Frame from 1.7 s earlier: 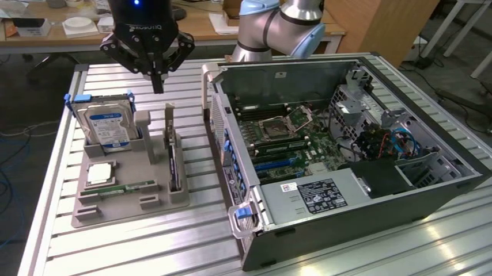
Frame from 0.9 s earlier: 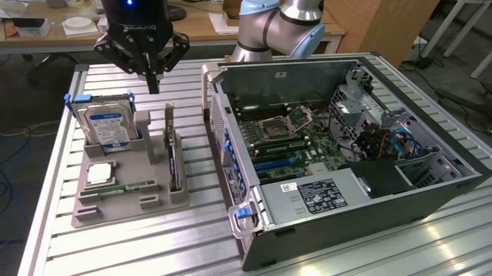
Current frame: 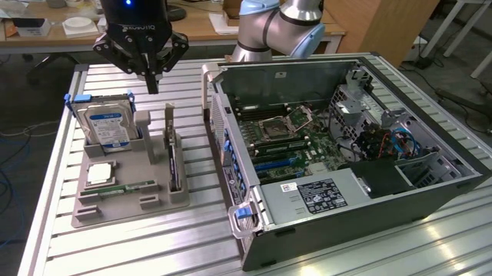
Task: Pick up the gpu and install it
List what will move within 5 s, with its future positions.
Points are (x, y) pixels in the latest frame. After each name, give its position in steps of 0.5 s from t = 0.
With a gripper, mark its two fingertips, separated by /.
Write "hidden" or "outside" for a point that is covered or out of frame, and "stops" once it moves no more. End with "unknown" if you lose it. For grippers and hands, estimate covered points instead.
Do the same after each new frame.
gripper: (154, 90)/(153, 90) (154, 90)/(153, 90) (156, 90)/(151, 91) (162, 90)/(145, 91) (167, 89)/(139, 91) (166, 90)/(139, 92) (166, 91)/(138, 92) (166, 91)/(139, 93) (166, 91)/(139, 93) (166, 93)/(139, 95) (167, 96)/(140, 98)

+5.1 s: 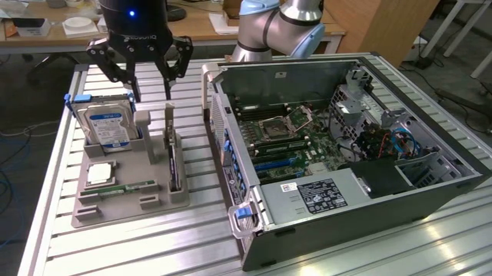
gripper: (167, 96)/(140, 98) (168, 98)/(140, 100) (168, 100)/(141, 103) (169, 101)/(142, 103) (169, 102)/(142, 104) (170, 103)/(143, 106) (170, 105)/(143, 107) (170, 106)/(144, 108) stops

